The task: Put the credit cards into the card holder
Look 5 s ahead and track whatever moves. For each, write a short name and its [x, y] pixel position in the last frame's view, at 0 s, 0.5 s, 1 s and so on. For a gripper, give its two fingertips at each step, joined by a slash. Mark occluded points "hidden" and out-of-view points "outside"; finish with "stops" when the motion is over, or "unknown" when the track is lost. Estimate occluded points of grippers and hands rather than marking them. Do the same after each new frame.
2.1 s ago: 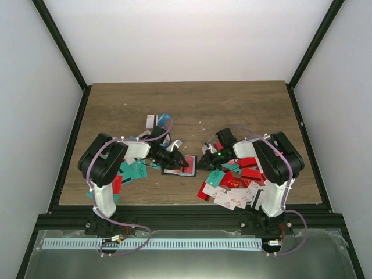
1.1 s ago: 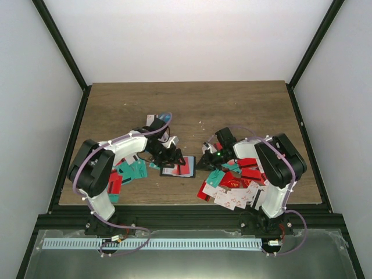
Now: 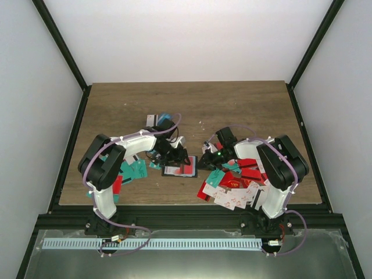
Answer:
black card holder with clear sleeves: [180, 166] [181, 166] [181, 166] [181, 166] [181, 166] [180, 166] [176, 166] [172, 166] stops
red card with red-dot face: [187, 165] [188, 165] [188, 165] [188, 165] [188, 165] [186, 164] [175, 164] [164, 166] stops
robot's left gripper: [180, 166]/[190, 164] [183, 164]/[186, 163] [184, 165]/[184, 165] [182, 167]/[182, 167] [182, 167]/[182, 167] [181, 167]/[181, 167] [170, 154]/[172, 154] [156, 165]/[159, 164] [154, 168]/[156, 167] [165, 165]/[168, 164] [202, 177]/[204, 178]
robot's right gripper: [196, 167]/[197, 168] [194, 165]/[195, 166] [193, 165]/[196, 166] [193, 166]/[196, 168] [191, 165]/[194, 167] [188, 164]/[191, 166] [178, 164]/[181, 165] [163, 163]/[169, 166] [157, 163]/[164, 166] [179, 146]/[191, 149] [217, 185]/[236, 192]

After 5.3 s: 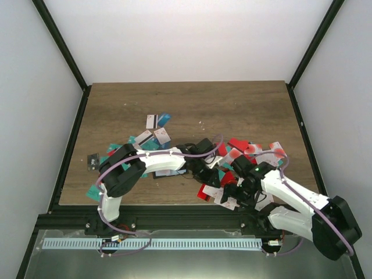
white floral card: [226, 201] [226, 201] [225, 200] [222, 198] [219, 189] hidden [203, 121] [202, 116] [198, 116] [190, 132] [191, 138]
robot's left gripper: [218, 186]/[220, 187] [222, 194]/[224, 194] [221, 196]/[223, 196] [222, 197]/[223, 197] [222, 179]/[225, 179] [196, 143]/[203, 142] [189, 131]/[194, 126] [198, 120]/[199, 116] [196, 115]/[196, 115] [187, 134]/[188, 133] [190, 138]/[190, 138]
robot's right gripper: [221, 202]/[239, 209] [220, 202]/[235, 209] [221, 203]/[234, 210] [227, 204]/[231, 207] [223, 194]/[224, 194] [212, 166]/[212, 166] [206, 130]/[206, 131] [202, 123]/[203, 123] [201, 121]/[206, 128] [201, 133]/[205, 135] [196, 140]/[197, 141]

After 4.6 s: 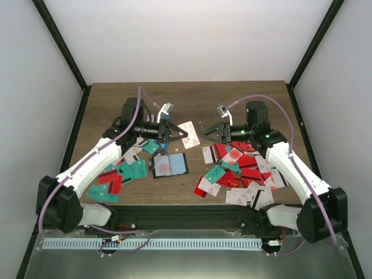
white floral card: [188, 135] [191, 138] [191, 141] [184, 155] [178, 163] [176, 164] [174, 165] [172, 165] [169, 163] [168, 163] [166, 165]
robot's left gripper: [187, 135]/[188, 135] [190, 138]/[190, 138] [182, 141]/[187, 139] [161, 157]/[164, 157] [157, 165]/[159, 165] [156, 166]/[157, 166] [155, 168]/[156, 168] [155, 168]/[156, 168] [155, 168]/[156, 168] [155, 171]/[157, 171] [149, 173]/[150, 173]
robot's right gripper: [201, 134]/[203, 136] [195, 141]/[196, 141] [194, 143]/[194, 143] [186, 157]/[186, 158] [180, 164]/[180, 164] [178, 165]/[178, 165] [177, 167]/[177, 167] [175, 167]/[175, 167] [172, 164]/[172, 164] [171, 165]/[171, 165] [169, 166]/[170, 166]

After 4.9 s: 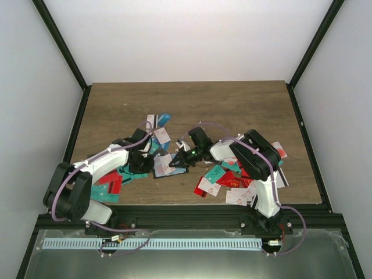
robot's left gripper: [149, 171]/[151, 171] [151, 174]/[153, 174] [153, 174]/[155, 174] [155, 173]/[156, 173] [156, 174]/[157, 173] [155, 175]/[156, 175] [155, 175]/[156, 175] [155, 175]/[156, 175] [155, 175]/[156, 175] [155, 175]/[156, 175] [163, 164]/[164, 164]
robot's right gripper: [170, 166]/[170, 166] [167, 167]/[167, 167] [163, 164]/[171, 166] [162, 166]/[173, 167] [157, 168]/[170, 168] [156, 168]/[172, 167] [157, 169]/[172, 167] [157, 169]/[172, 167] [158, 168]/[172, 165] [156, 168]/[169, 166] [178, 156]/[195, 155]

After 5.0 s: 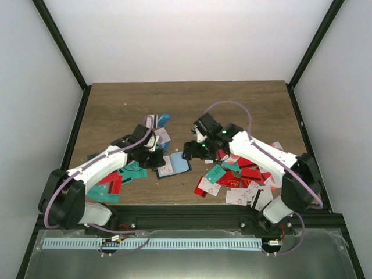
robot's left gripper: [164, 164]/[165, 164] [189, 170]/[190, 171] [196, 174]/[196, 174] [193, 177]/[194, 178] [190, 179]/[191, 179] [191, 179]/[191, 179] [190, 180]/[191, 180] [191, 179]/[191, 180] stops
robot's right gripper: [183, 156]/[200, 156] [221, 170]/[243, 179] [230, 188]/[247, 206] [229, 188]/[240, 208] [229, 190]/[238, 207] [226, 189]/[236, 207] [227, 194]/[233, 205] [228, 195]/[235, 206] [225, 188]/[236, 202] [223, 188]/[237, 204] [225, 195]/[236, 209]

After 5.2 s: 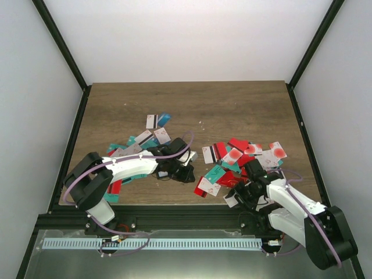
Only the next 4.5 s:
white floral card: [235, 198] [234, 197] [232, 189] [229, 176] [212, 152] [203, 146] [202, 147] [187, 151] [174, 159] [164, 168]
robot's left gripper: [193, 181]/[194, 181] [193, 181]/[194, 181] [194, 181]/[194, 181] [199, 174]/[199, 175] [188, 147]/[193, 147] [193, 144]/[195, 144] [198, 147]/[199, 147] [188, 150]/[188, 150] [163, 161]/[164, 161] [162, 167]/[162, 167]
robot's right gripper: [226, 197]/[234, 206] [228, 199]/[233, 205] [229, 192]/[231, 194] [227, 184]/[227, 184] [211, 156]/[211, 156] [205, 155]/[205, 155] [205, 157]/[205, 157] [203, 154]/[207, 154] [196, 153]/[203, 156] [188, 150]/[194, 152]

